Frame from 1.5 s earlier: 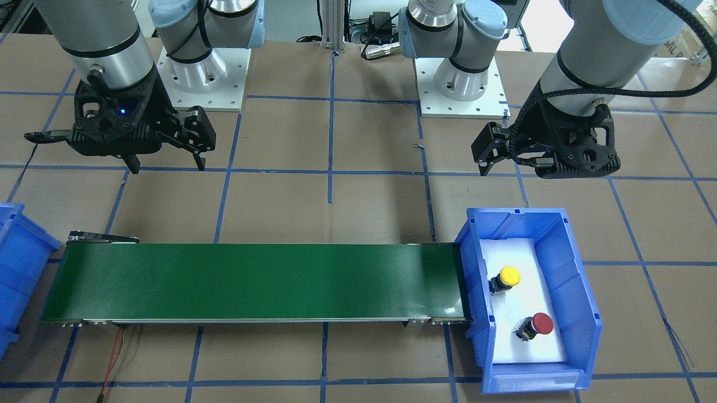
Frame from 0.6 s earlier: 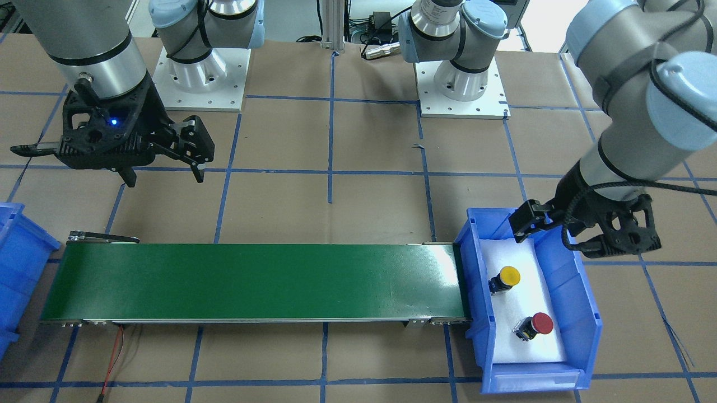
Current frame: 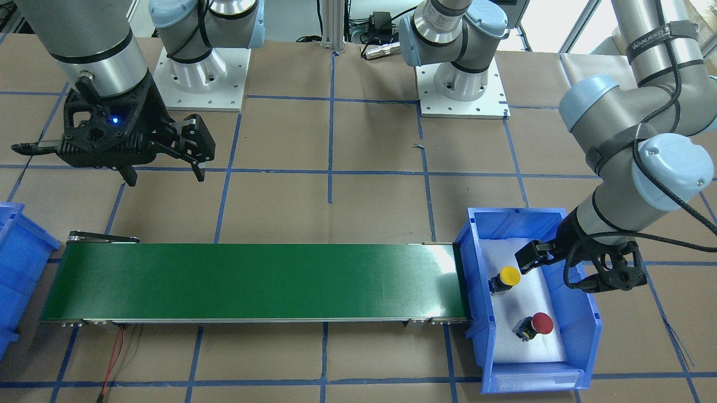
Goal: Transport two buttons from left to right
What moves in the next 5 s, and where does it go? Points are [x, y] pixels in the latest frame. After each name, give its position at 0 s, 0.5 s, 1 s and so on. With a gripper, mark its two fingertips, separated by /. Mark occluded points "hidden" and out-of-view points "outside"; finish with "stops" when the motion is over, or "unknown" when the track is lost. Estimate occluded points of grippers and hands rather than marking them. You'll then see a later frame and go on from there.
yellow push button: [505, 280] [505, 280] [505, 280] [505, 280] [507, 279] [510, 277] [504, 263] [498, 249] [455, 262] [432, 271] [422, 277]
robot's left gripper: [565, 262]/[522, 269] [545, 272]/[505, 281] [541, 269]/[504, 279] [534, 270]/[499, 281] [522, 275]/[499, 282] [521, 275]/[505, 280] [542, 255]/[524, 260] [520, 244]/[500, 247] [464, 261]/[443, 262] [432, 275]/[411, 275] [434, 275]/[405, 276]

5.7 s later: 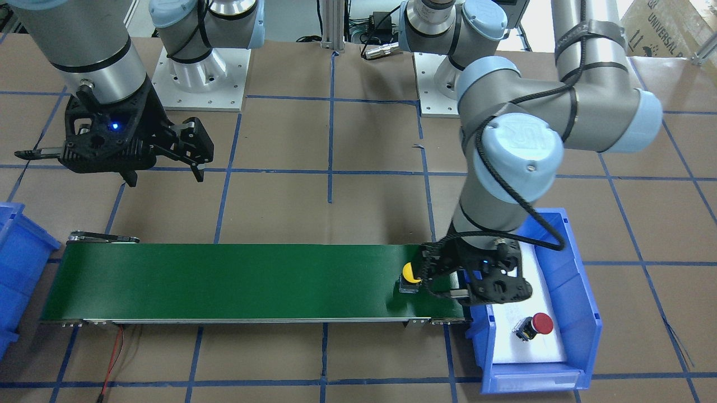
yellow push button: [411, 278] [404, 278] [397, 278] [389, 278] [382, 278] [374, 278] [367, 278] [360, 278] [353, 278] [345, 278] [338, 278]
red push button: [536, 326] [536, 326] [536, 326] [536, 325] [536, 324] [537, 317] [540, 295] [494, 284] [444, 274] hidden hidden
robot's left gripper: [479, 277]/[428, 281] [555, 297]/[510, 309] [569, 311]/[530, 325] [560, 315]/[525, 333] [554, 323]/[525, 339] [548, 323]/[534, 331] [555, 300]/[539, 308] [506, 273]/[487, 277] [447, 268]/[427, 268] [434, 284]/[415, 281] [431, 283]/[412, 278]
robot's right gripper: [202, 179]/[141, 184] [202, 179]/[141, 183] [200, 178]/[139, 182] [201, 180]/[139, 186] [195, 182]/[135, 200] [138, 195]/[84, 228] [100, 206]/[59, 245] [102, 223]/[64, 263] [99, 242]/[72, 285] [94, 249]/[70, 292] [89, 250]/[65, 295]

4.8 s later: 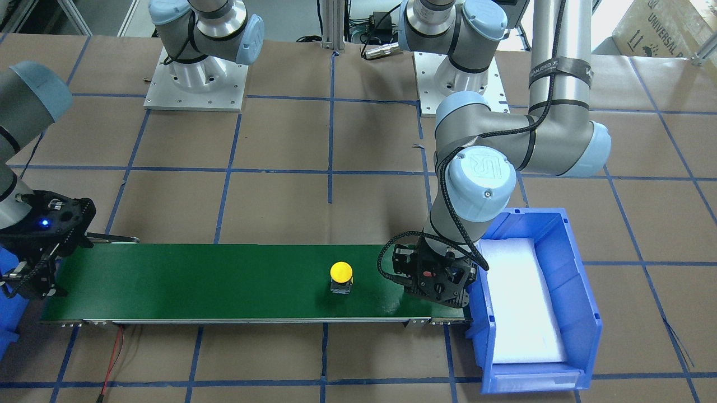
yellow push button: [341, 278] [333, 278] [326, 278] [319, 278] [312, 278] [305, 278] [297, 278] [290, 278] [282, 278] [275, 278] [268, 278]
red push button: hidden hidden [409, 274] [403, 274] [396, 274] [389, 274] [382, 274] [375, 274] [368, 274] [361, 274] [354, 274]
robot's left gripper: [432, 286]/[413, 281] [430, 282]/[409, 275] [449, 276]/[403, 263] [491, 225]/[438, 215] [538, 176]/[481, 170] [530, 165]/[476, 160] [536, 161]/[482, 158] [546, 156]/[492, 155] [541, 152]/[489, 154] [543, 150]/[490, 152] [536, 148]/[484, 150]

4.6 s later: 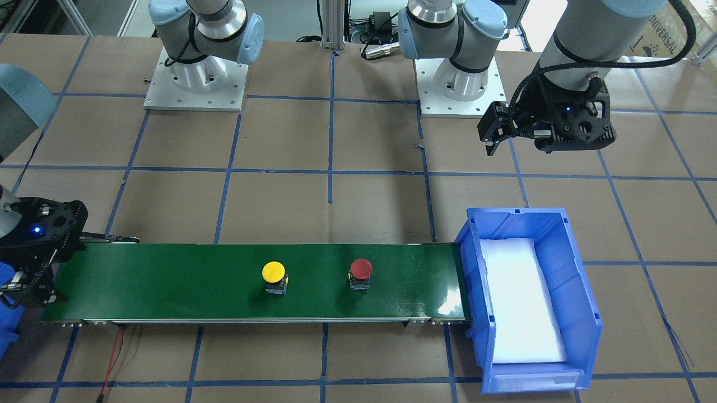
yellow push button: [274, 278] [268, 278] [261, 278] [254, 278] [245, 278] [238, 278] [231, 278] [224, 278] [217, 278] [210, 278] [203, 278]
red push button: [361, 274] [353, 274] [346, 274] [339, 274] [332, 274] [325, 274] [318, 274] [311, 274] [304, 274] [297, 274] [290, 274]
robot's left gripper: [542, 150]/[490, 152] [534, 149]/[483, 150] [531, 151]/[480, 154] [527, 149]/[476, 152] stops

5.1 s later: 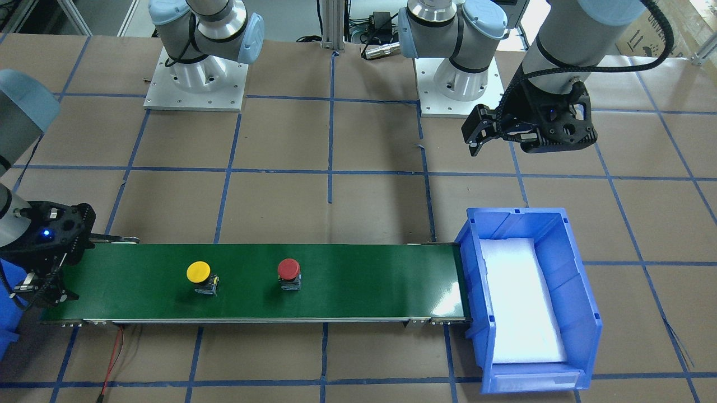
yellow push button: [202, 278] [194, 278] [187, 278] [180, 278] [173, 278] [166, 278] [159, 278] [152, 278] [144, 278] [137, 278] [131, 278]
red push button: [289, 274] [283, 274] [276, 274] [269, 274] [262, 274] [255, 274] [248, 274] [241, 274] [234, 274] [227, 274] [220, 274]

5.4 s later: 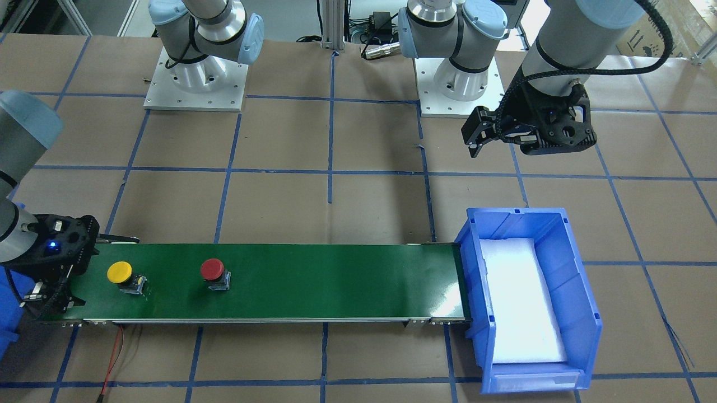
yellow push button: [125, 278] [117, 278] [110, 278] [103, 278] [95, 278] [79, 276] [45, 270] hidden hidden hidden hidden
red push button: [215, 274] [207, 274] [200, 274] [193, 274] [186, 274] [178, 274] [171, 274] [163, 274] [155, 274] [148, 274] [141, 274]
robot's right gripper: [97, 257]/[83, 303] [97, 257]/[84, 303] [99, 256]/[85, 302] [99, 256]/[86, 302] [98, 256]/[84, 302] [93, 266]/[85, 295] [65, 268]/[58, 286] outside outside outside outside

